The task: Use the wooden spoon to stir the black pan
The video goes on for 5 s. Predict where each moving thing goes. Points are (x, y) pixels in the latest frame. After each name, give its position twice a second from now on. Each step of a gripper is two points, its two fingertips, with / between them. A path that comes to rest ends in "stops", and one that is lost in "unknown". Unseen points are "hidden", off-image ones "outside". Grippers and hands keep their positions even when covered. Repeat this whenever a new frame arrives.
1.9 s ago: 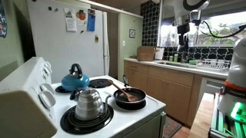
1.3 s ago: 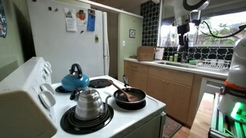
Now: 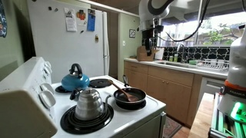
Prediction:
gripper: (150, 55)/(149, 56) (137, 60)/(135, 61) (136, 60)/(134, 61) (133, 60)/(130, 61) (123, 67)/(119, 68) (121, 75)/(114, 76) (121, 77)/(113, 78) (121, 79)/(113, 80) (121, 82)/(113, 85) (120, 86)/(114, 88) (119, 86)/(118, 86)

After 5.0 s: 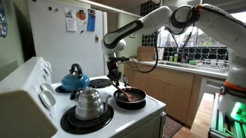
wooden spoon: (126, 94) (126, 94) (126, 94) (126, 94) (127, 94) (126, 93) (123, 91) (123, 89) (127, 87) (131, 86) (135, 85)
gripper: (119, 86)/(118, 86) (121, 86)/(117, 87) (122, 85)/(114, 87) (120, 87)/(114, 89) (118, 88)/(116, 88) (117, 87)/(115, 87) (115, 84)/(113, 84) (117, 82)/(115, 82) (123, 80)/(121, 81) (127, 79)/(125, 80) (131, 77)/(129, 78)

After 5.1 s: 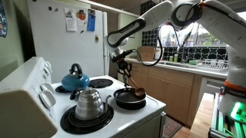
wooden spoon: (135, 85) (135, 85) (129, 86) (124, 86) (119, 87) (121, 88) (127, 87) (130, 86) (126, 88) stops
black frying pan: (130, 95) (130, 95) (130, 95) (131, 95) (131, 94) (131, 94) (131, 94) (131, 94) (131, 94) (133, 93) (133, 92)
gripper: (131, 77)/(129, 78) (131, 77)/(129, 78) (129, 76)/(127, 77) (122, 75)/(120, 76) (117, 78)/(115, 79) (116, 80)/(114, 81) (122, 80)/(120, 81) (124, 79)/(123, 80) (120, 80)/(119, 81) (118, 81)/(116, 82) (117, 82)/(116, 83)

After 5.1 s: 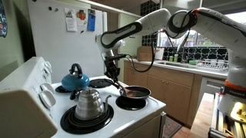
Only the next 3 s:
wooden spoon: (125, 89) (126, 89) (128, 89) (131, 90) stops
gripper: (117, 82)/(116, 83) (118, 82)/(116, 83) (120, 82)/(119, 83) (124, 83)/(121, 84) (127, 79)/(119, 83) (122, 75)/(114, 79) (116, 70)/(110, 73)

